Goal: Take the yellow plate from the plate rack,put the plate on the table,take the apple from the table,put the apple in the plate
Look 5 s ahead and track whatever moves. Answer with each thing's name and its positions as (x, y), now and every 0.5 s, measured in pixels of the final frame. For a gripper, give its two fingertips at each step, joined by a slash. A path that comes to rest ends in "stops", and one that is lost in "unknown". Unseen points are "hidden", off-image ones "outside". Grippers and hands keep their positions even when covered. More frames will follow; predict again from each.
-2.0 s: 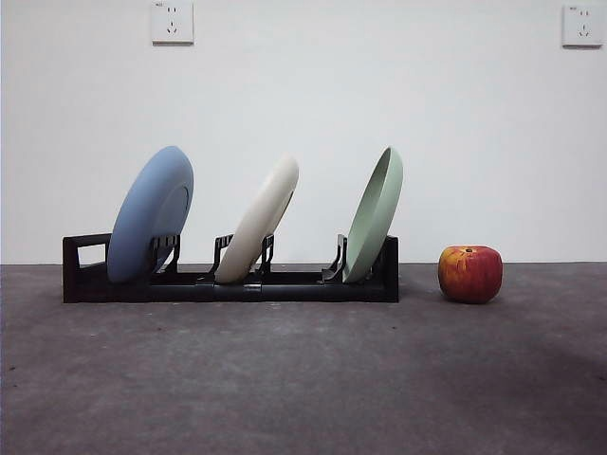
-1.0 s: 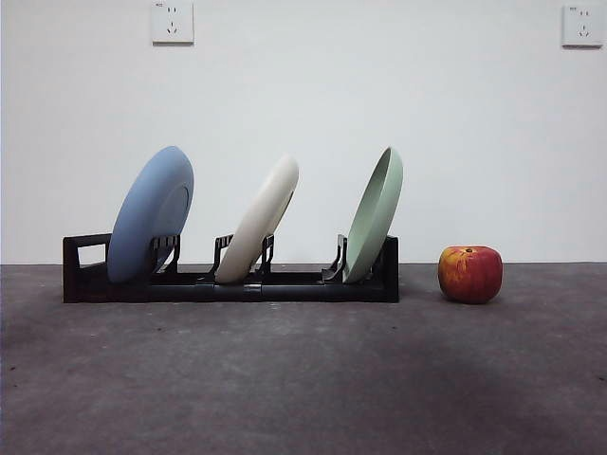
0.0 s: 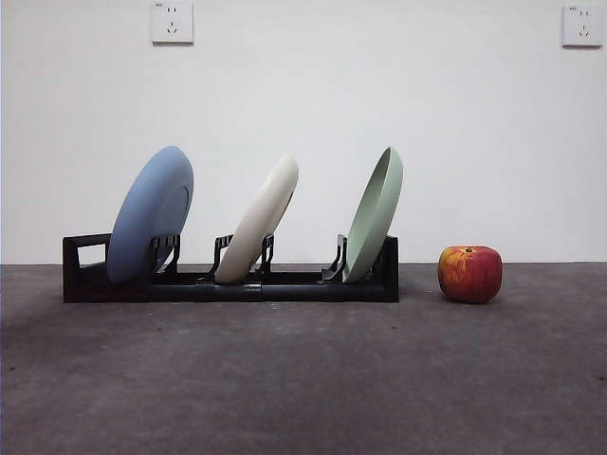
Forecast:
pale yellow plate: (257, 219) (257, 219) (257, 219) (257, 219) (258, 218) (260, 214) (250, 149) (238, 102) (239, 188) (240, 331) (244, 346)
left gripper: outside outside (228, 75)/(274, 32) (258, 175)/(303, 156) (271, 178)/(295, 172) (283, 171)/(293, 171) (270, 93)/(280, 94) (257, 56)/(264, 61) (257, 179)/(262, 192) (255, 355)/(257, 376) (272, 344)/(276, 364)

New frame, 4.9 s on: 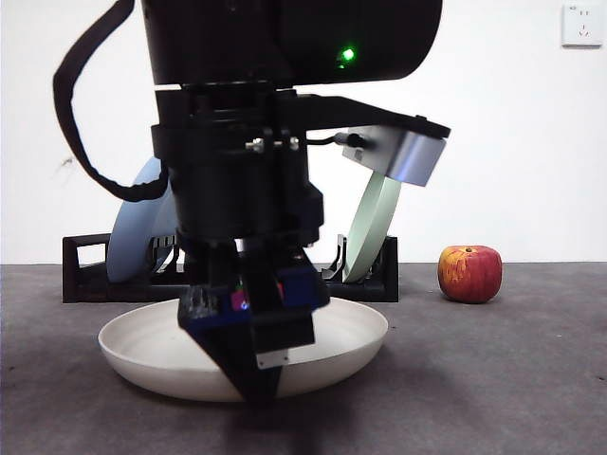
red apple: (470, 274) (470, 274) (470, 274) (470, 274) (471, 274) (463, 248) (391, 101) (295, 210) (278, 288) (281, 310) (282, 312)
left gripper: (258, 379)/(261, 404) (297, 278)/(303, 289) outside outside outside outside outside outside outside outside outside
right gripper: outside outside outside (436, 179)/(503, 197) (432, 254)/(497, 264) (431, 248)/(491, 252) (355, 96)/(422, 111) (253, 209)/(329, 212) (234, 295)/(313, 281) (238, 320)/(317, 300) (237, 318)/(319, 298)

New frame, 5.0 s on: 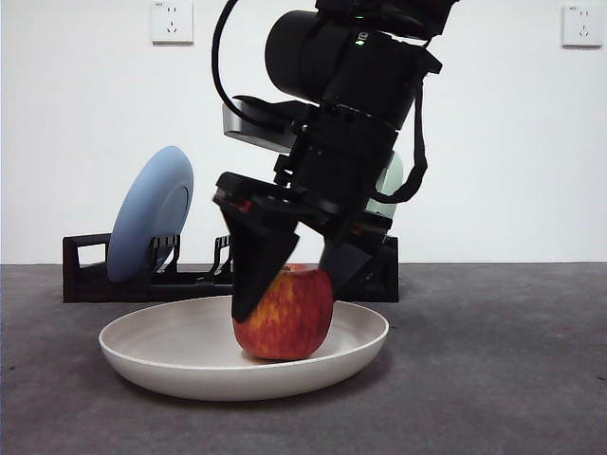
right gripper: (237, 321)/(319, 300) (225, 229)/(317, 245) (310, 11)/(405, 77) outside outside outside outside outside outside outside outside

